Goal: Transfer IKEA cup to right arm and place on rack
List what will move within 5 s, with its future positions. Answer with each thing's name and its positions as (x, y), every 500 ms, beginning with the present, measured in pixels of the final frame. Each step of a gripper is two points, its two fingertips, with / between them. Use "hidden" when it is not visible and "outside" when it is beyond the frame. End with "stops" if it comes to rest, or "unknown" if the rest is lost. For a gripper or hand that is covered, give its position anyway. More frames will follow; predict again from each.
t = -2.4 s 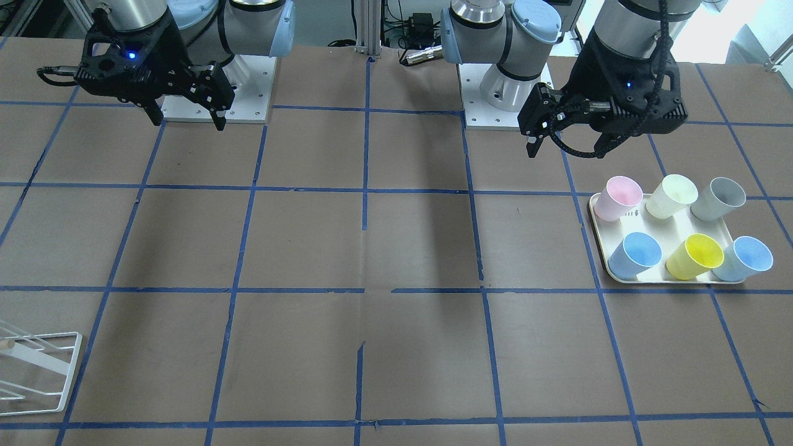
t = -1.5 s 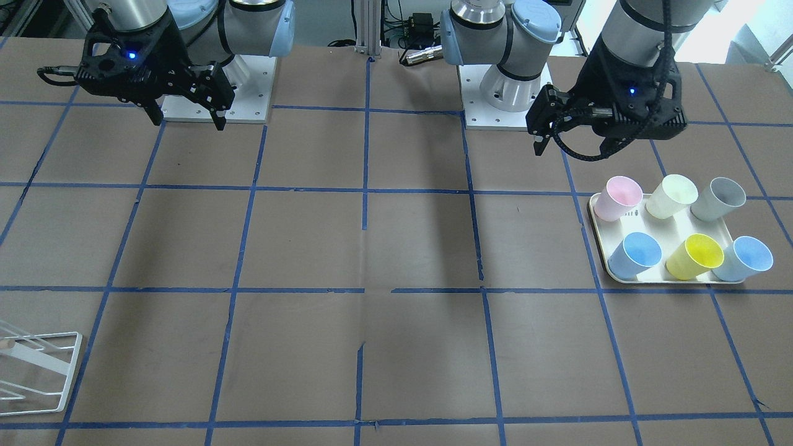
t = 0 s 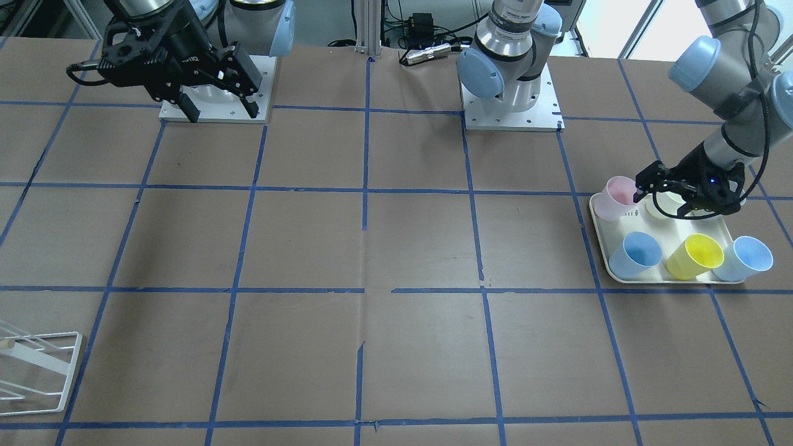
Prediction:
pink cup: (618, 198) (618, 198) (618, 198) (618, 197) (618, 195) (619, 187) (622, 163) (552, 142) (474, 120) (421, 87) (368, 54)
robot's left gripper: (676, 214)/(635, 201) (664, 213)/(626, 198) (661, 210)/(623, 195) (651, 209)/(624, 199) (634, 202)/(632, 202) (645, 196)/(644, 195) (651, 170)/(650, 170) (569, 157)/(568, 156) (490, 136)/(490, 134) (415, 102)/(415, 100) (376, 77)/(376, 75)
robot's right gripper: (251, 117)/(199, 121) (305, 93)/(261, 114) (308, 70)/(278, 104) (313, 39)/(301, 88) (307, 30)/(317, 82) (307, 31)/(321, 80) (308, 32)/(321, 84) (308, 31)/(321, 85) (307, 45)/(320, 96) (305, 55)/(319, 103) (305, 67)/(319, 112)

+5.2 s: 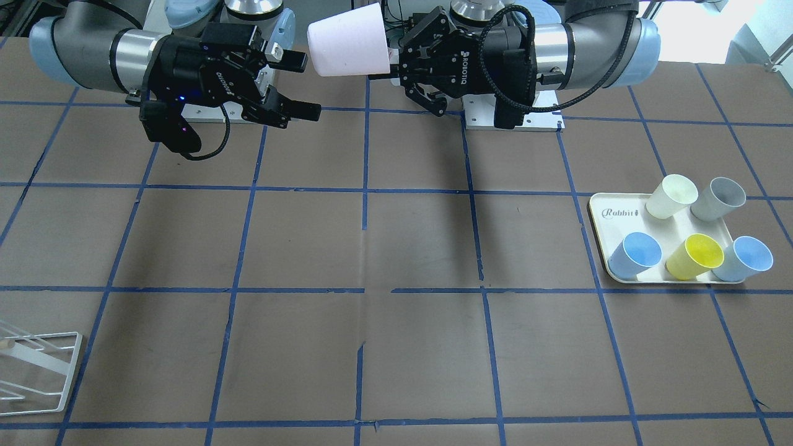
pink cup: (349, 42) (343, 35) (339, 30) (339, 30) (339, 30) (339, 30) (330, 34) (316, 41) (303, 48) (254, 71) (201, 97)
robot's left gripper: (367, 71)/(367, 69) (357, 60)/(357, 58) (356, 57)/(356, 55) (356, 57)/(356, 55) (356, 58)/(356, 55) (356, 57)/(356, 55) (356, 58)/(356, 54) (360, 73)/(357, 35) (380, 89)/(376, 24) (409, 115)/(395, 59) (455, 172)/(420, 140)
robot's right gripper: (306, 69)/(319, 112) (305, 52)/(320, 95) (309, 20)/(323, 69) (316, 21)/(326, 64) (321, 26)/(330, 60) (322, 27)/(330, 58) (321, 25)/(329, 58) (318, 28)/(327, 59) (285, 43)/(298, 74) (236, 74)/(241, 100) (202, 88)/(186, 107)

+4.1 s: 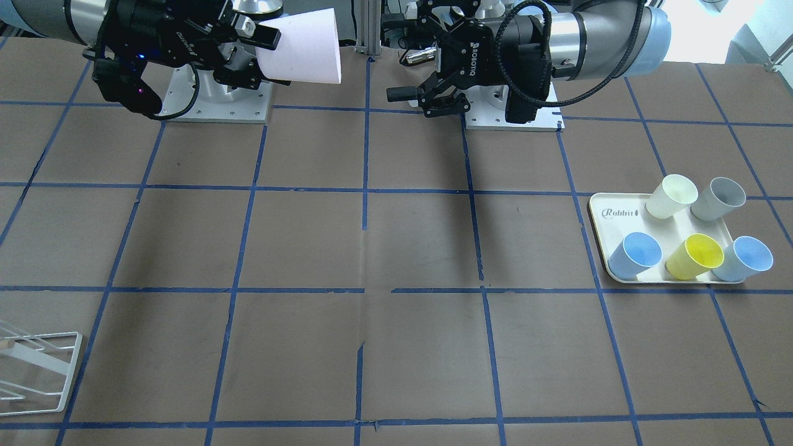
pink cup: (301, 48) (248, 74) (195, 100) (135, 138) (73, 179) (24, 216) (16, 241) (7, 265) (0, 286) (2, 291) (3, 297)
robot's left gripper: (384, 91)/(379, 26) (414, 121)/(397, 68) (463, 177)/(425, 148) (533, 180)/(476, 167) (561, 159)/(498, 157) (588, 163)/(527, 161) stops
robot's right gripper: (280, 47)/(293, 77) (231, 76)/(234, 101) (198, 91)/(179, 110) (144, 119)/(106, 134) (88, 151)/(41, 162) (27, 211)/outside outside outside outside outside (0, 294)/outside

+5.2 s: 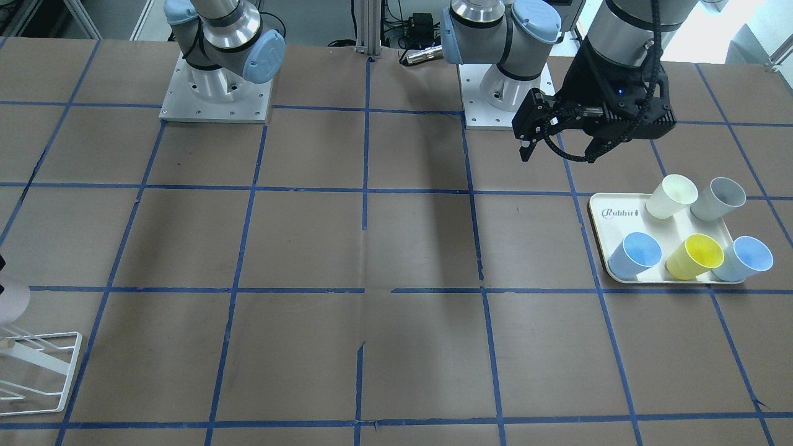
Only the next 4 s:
pink cup: (4, 299) (9, 304) (13, 308) (16, 312) stops
robot's right gripper: (2, 295)/outside (10, 298)/outside (16, 303)/outside (20, 306)/outside (22, 305)/outside (14, 290)/outside (30, 217)/outside (117, 159)/(60, 153) (200, 134)/(142, 128)

